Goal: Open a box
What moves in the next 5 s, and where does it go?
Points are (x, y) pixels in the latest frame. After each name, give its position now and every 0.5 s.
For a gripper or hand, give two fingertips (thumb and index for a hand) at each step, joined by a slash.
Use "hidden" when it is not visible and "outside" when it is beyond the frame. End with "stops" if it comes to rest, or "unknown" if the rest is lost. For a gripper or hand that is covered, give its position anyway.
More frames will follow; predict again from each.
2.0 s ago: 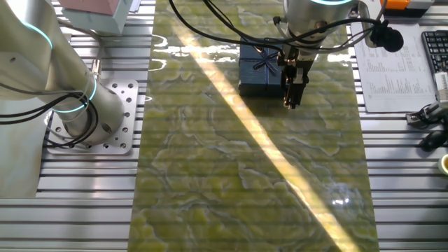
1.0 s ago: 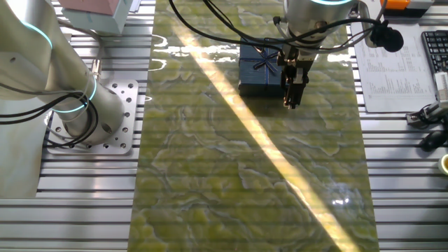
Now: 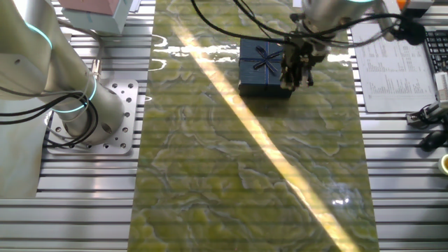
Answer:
gripper: (282, 77)/(285, 88) (282, 70)/(282, 70) (280, 62)/(280, 62) (280, 63)/(280, 63) (280, 63)/(280, 63) (280, 60)/(280, 60) (275, 53)/(277, 58) (275, 54)/(277, 60) (272, 54)/(274, 60) (269, 52)/(274, 63) (270, 57)/(275, 69)

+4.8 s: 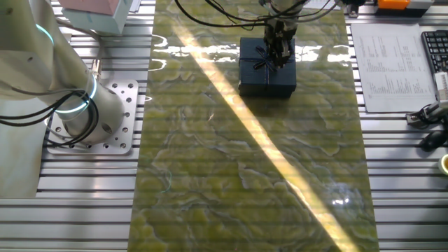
dark blue box lid with ribbon bow: (267, 63) (267, 63) (267, 63) (267, 63) (267, 63) (267, 63) (267, 63) (267, 63) (264, 57) (262, 52) (260, 54)
dark blue box base: (265, 69) (265, 69) (265, 69) (265, 69) (265, 69) (265, 69) (265, 69) (265, 69) (263, 64) (260, 59) (258, 60)
gripper: (269, 55)/(274, 66) (269, 57)/(277, 72) (265, 46)/(271, 64) (263, 55)/(268, 66) (263, 53)/(267, 64) (262, 57)/(264, 63) (265, 62)/(265, 62) (266, 63)/(266, 63) (264, 46)/(264, 46) stops

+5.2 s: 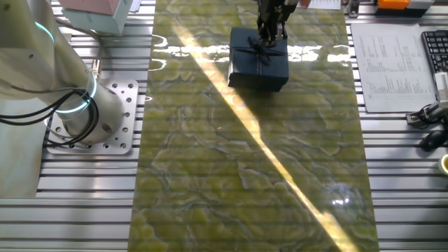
dark blue box lid with ribbon bow: (259, 57) (260, 54) (261, 55) (263, 56) (263, 57) (264, 57) (265, 59) (266, 51) (264, 46) (261, 48) (259, 51)
human hand on the left: outside outside outside (232, 21)/(228, 47) (234, 28)/(230, 52) (236, 31)/(232, 55) stops
human hand on the right: (293, 4)/(305, 8) outside (262, 34)/(292, 47) (265, 34)/(293, 47) (266, 35)/(291, 49) stops
gripper: (261, 45)/(261, 45) (262, 46)/(262, 46) (264, 46)/(264, 46) (265, 47)/(265, 47) (265, 47)/(265, 47) (266, 50)/(266, 50) (267, 51)/(267, 51) (265, 37)/(265, 37) (263, 36)/(263, 36) (263, 37)/(263, 37) (261, 42)/(261, 42)

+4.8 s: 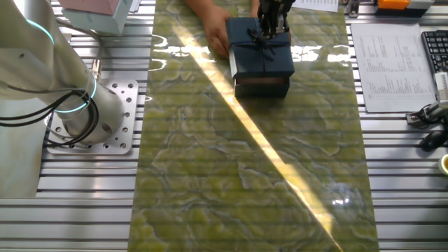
dark blue box lid with ribbon bow: (260, 48) (257, 55) (258, 81) (261, 102) (264, 113) (268, 119) (268, 121) (268, 121) (266, 123) (264, 128) (263, 130)
gripper: (262, 39)/(262, 39) (260, 46)/(260, 46) (258, 62)/(258, 62) (262, 92)/(262, 92) (269, 105)/(269, 105) (271, 111)/(271, 111) (272, 112)/(272, 112) (272, 115)/(272, 115) (272, 114)/(273, 115) (272, 106)/(280, 115) (280, 102)/(281, 103)

